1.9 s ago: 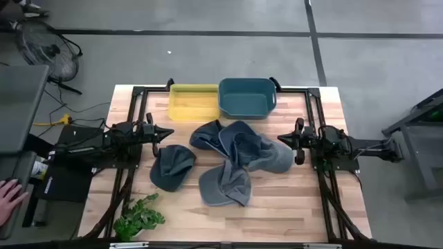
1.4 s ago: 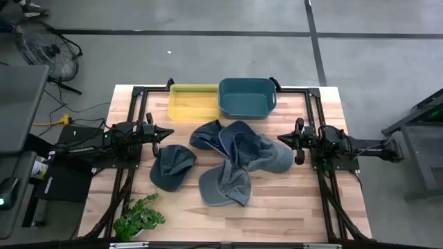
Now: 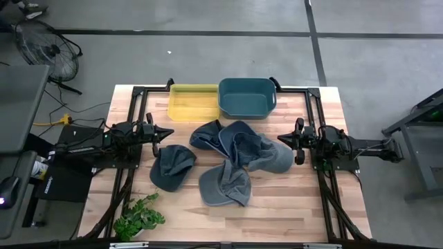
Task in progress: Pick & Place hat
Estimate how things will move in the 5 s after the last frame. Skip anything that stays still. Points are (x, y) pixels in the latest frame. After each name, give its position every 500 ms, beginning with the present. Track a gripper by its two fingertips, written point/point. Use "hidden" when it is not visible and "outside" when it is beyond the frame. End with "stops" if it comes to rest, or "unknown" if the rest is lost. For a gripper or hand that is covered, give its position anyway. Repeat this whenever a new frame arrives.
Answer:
robot's right gripper: (278, 138)/(278, 138) (278, 138)/(278, 138) (278, 138)/(278, 138) (279, 132)/(279, 131) (279, 132)/(279, 131) (278, 144)/(278, 143) (280, 136)/(280, 136) (301, 127)/(301, 127) (305, 146)/(306, 147) (295, 154)/(303, 156) (287, 165)/(295, 166)

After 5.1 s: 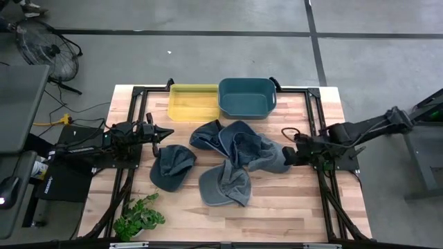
robot's right gripper: (285, 165)/(293, 166) (287, 173)/(296, 172) (275, 180)/(283, 179) (267, 192)/(274, 191) (273, 170)/(281, 165) (276, 159)/(279, 149) (271, 157)/(274, 148) (268, 155)/(270, 147) (267, 160)/(269, 151) (270, 157)/(271, 152) (270, 154)/(270, 154)

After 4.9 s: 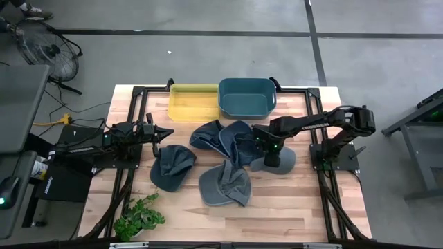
light gray baseball cap: (273, 156) (280, 158) (282, 158) (285, 158) (284, 158) (275, 155) (261, 144) (244, 135) (228, 126) (220, 123) (220, 123)
robot's left gripper: (174, 132)/(174, 132) (174, 132)/(174, 132) (174, 131)/(174, 131) (174, 131)/(174, 131) (175, 134)/(175, 134) (174, 132)/(174, 132) (173, 127)/(174, 131) (181, 126)/(180, 127) (189, 124)/(188, 125) (204, 123)/(205, 125) (212, 122)/(212, 124)
robot's right gripper: (270, 154)/(270, 154) (278, 156)/(278, 156) (285, 156)/(285, 156) (285, 156)/(285, 156) (283, 157)/(283, 157) (275, 155)/(275, 155) (263, 145)/(263, 145) (244, 129)/(244, 129) (226, 122)/(226, 122) (220, 119)/(220, 119) (220, 119)/(220, 119)

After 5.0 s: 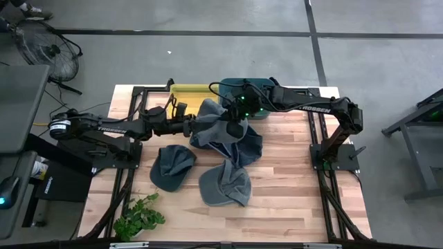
light gray baseball cap: (220, 123) (219, 124) (214, 127) (206, 119) (195, 105) (190, 100) (194, 99) (199, 99) (201, 101) (199, 100) (191, 98)
robot's left gripper: (212, 122)/(212, 124) (212, 122)/(212, 122) (212, 121)/(212, 121) (206, 109)/(206, 109) (192, 91)/(192, 91) (188, 89)/(188, 89) (194, 91)/(194, 91) (201, 88)/(201, 88) (199, 91)/(200, 91) (193, 86)/(197, 89) (187, 80)/(191, 81)
robot's right gripper: (220, 119)/(220, 119) (220, 120)/(220, 120) (222, 119)/(222, 118) (235, 120)/(237, 114) (245, 136)/(246, 129) (243, 132)/(246, 126) stops

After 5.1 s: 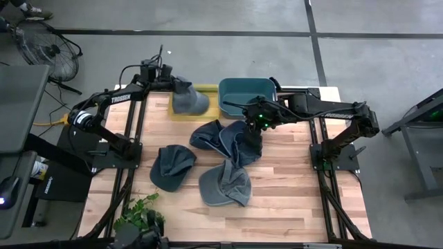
robot's left gripper: (188, 82)/(192, 84) (196, 89)/(201, 92) (192, 90)/(198, 92) (187, 90)/(194, 93) (180, 86)/(188, 89) (174, 87)/(183, 90) (175, 86)/(183, 89) (184, 108)/(188, 111) (185, 124)/(188, 130) (189, 145)/(192, 154) (200, 159)/(203, 168)
robot's right gripper: (243, 129)/(246, 123) (243, 129)/(246, 123) (243, 130)/(246, 123) (243, 129)/(246, 123) (243, 128)/(247, 122) (244, 127)/(247, 121) (244, 127)/(247, 121) (249, 129)/(253, 123) (245, 153)/(248, 148) (251, 165)/(253, 160) (257, 169)/(258, 164)

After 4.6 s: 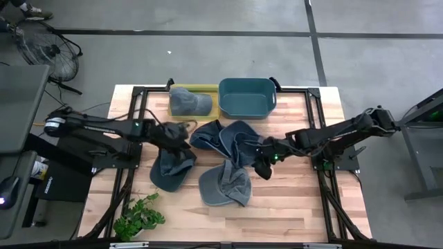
crumpled gray baseball cap: (226, 184) (226, 184) (226, 184) (226, 184) (226, 185) (227, 187) (228, 189) (228, 188) (228, 187) (229, 184) (235, 166)
robot's left gripper: (191, 149)/(193, 158) (201, 160)/(205, 169) (205, 166)/(207, 175) (207, 169)/(208, 176) (208, 173)/(208, 173) (210, 174)/(210, 175) (210, 174)/(210, 182) (210, 173)/(211, 182) (211, 178)/(211, 179) (212, 176)/(212, 176) (214, 165)/(214, 166)
robot's right gripper: (252, 167)/(254, 162) (257, 169)/(258, 164) (256, 169)/(258, 163) (256, 169)/(258, 163) (256, 168)/(258, 163) (256, 169)/(258, 163) (256, 169)/(258, 163) (256, 168)/(258, 163) (256, 168)/(258, 163) (257, 171)/(259, 165) (269, 161)/(271, 155)

